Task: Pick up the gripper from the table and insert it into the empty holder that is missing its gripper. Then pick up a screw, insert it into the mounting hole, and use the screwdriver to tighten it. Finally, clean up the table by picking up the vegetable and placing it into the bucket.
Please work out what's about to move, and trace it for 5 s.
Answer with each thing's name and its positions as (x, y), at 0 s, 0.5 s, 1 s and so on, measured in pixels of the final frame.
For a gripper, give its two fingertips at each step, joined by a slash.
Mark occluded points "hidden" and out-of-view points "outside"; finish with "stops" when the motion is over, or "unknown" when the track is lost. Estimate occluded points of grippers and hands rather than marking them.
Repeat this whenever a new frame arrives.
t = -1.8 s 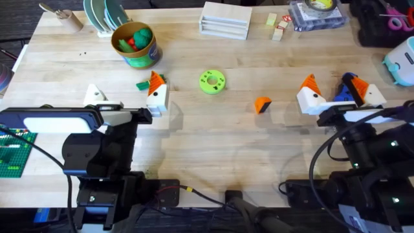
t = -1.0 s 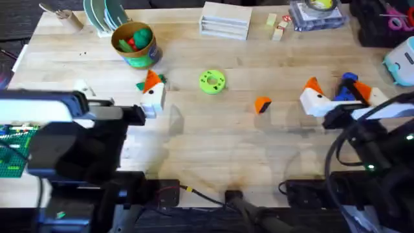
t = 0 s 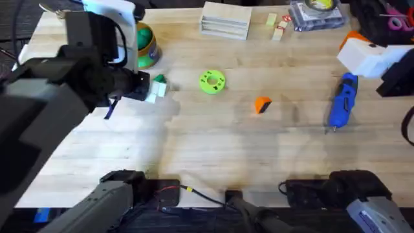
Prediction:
left gripper: (98, 79)/(150, 81) (83, 60)/(154, 67) (68, 41)/(158, 53) (61, 30)/(162, 46) (56, 20)/(162, 40) (53, 11)/(164, 35) (61, 15)/(169, 40) (71, 26)/(174, 51) (95, 46)/(181, 66) (124, 68)/(190, 81) (136, 79)/(193, 91)

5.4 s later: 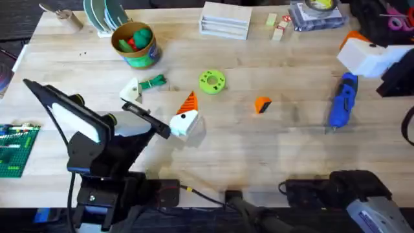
orange gripper fingertip: (263, 105) (263, 105) (263, 105) (263, 105) (263, 105) (263, 105) (263, 105) (263, 105) (263, 103) (257, 93) (225, 93)
left gripper: (136, 78)/(193, 91) (136, 78)/(193, 91) (155, 84)/(207, 109) (175, 92)/(219, 130) (180, 95)/(221, 136) stops
right gripper: (353, 31)/(413, 39) (353, 31)/(413, 39) (353, 31)/(413, 39) (347, 35)/(406, 42) (321, 53)/(374, 54) (285, 80)/(328, 71) (257, 102)/(289, 86) (260, 107)/(278, 94) (262, 107)/(271, 99) (254, 93)/(260, 92) (223, 86)/(226, 94)

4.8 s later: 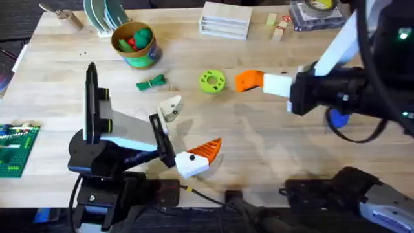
orange gripper fingertip: (248, 82) (191, 110) (184, 115) (181, 114) (177, 105) (169, 98) (166, 96) (178, 102) (182, 104) stops
left gripper: (180, 96)/(221, 137) (180, 96)/(221, 138) (180, 96)/(221, 138) (178, 95)/(219, 133) (172, 91)/(216, 126) (164, 88)/(211, 116) (159, 86)/(208, 111) (173, 91)/(217, 127) (193, 98)/(219, 131) (201, 101)/(219, 133) (201, 101)/(219, 134)
right gripper: (243, 76)/(246, 83) (193, 102)/(196, 109) (187, 107)/(191, 113) (184, 104)/(188, 112) (178, 96)/(183, 106) (168, 89)/(173, 99) (162, 88)/(168, 98) (169, 97)/(180, 109) (185, 77)/(196, 89) (201, 73)/(213, 79) (210, 84)/(222, 79)

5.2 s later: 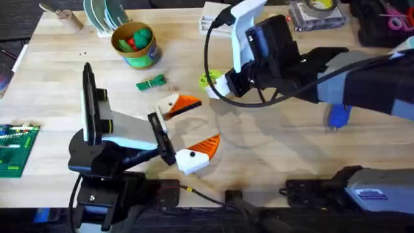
right gripper: (211, 90)/(223, 80) (210, 91)/(221, 82) (210, 92)/(220, 83) (211, 92)/(219, 85) (214, 90)/(217, 87) (215, 90)/(218, 87) (217, 87)/(220, 83) (217, 80)/(220, 77) (214, 66)/(217, 64) (187, 59)/(190, 56) (165, 78)/(168, 75)

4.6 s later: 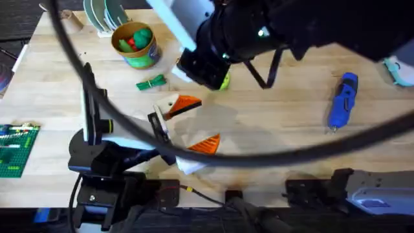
right gripper: (177, 63)/(180, 61) (162, 82)/(165, 79) (166, 96)/(169, 94) (167, 100)/(170, 97) (168, 103)/(172, 100) stops

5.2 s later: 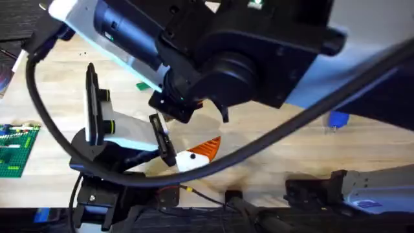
orange gripper fingertip: (184, 107) hidden hidden hidden hidden (184, 107) (186, 110) (193, 121) stops
small black screw: hidden hidden hidden hidden hidden hidden (173, 108) (178, 121) stops
left gripper: (203, 104)/(221, 136) (203, 104)/(221, 136) (203, 104)/(221, 136) (203, 104)/(221, 136) (203, 104)/(221, 136) (202, 103)/(221, 135) (204, 106)/(219, 132) (210, 117)/(212, 119) stops
right gripper: (169, 106)/(173, 103) (169, 107)/(172, 104) (169, 107)/(172, 104) (169, 107)/(172, 104) (169, 107)/(173, 104) (156, 105)/(179, 89) (185, 61)/(219, 43) (259, 31)/(304, 22) (349, 50)/(403, 59) (377, 64)/(413, 81) (365, 66)/(411, 85)

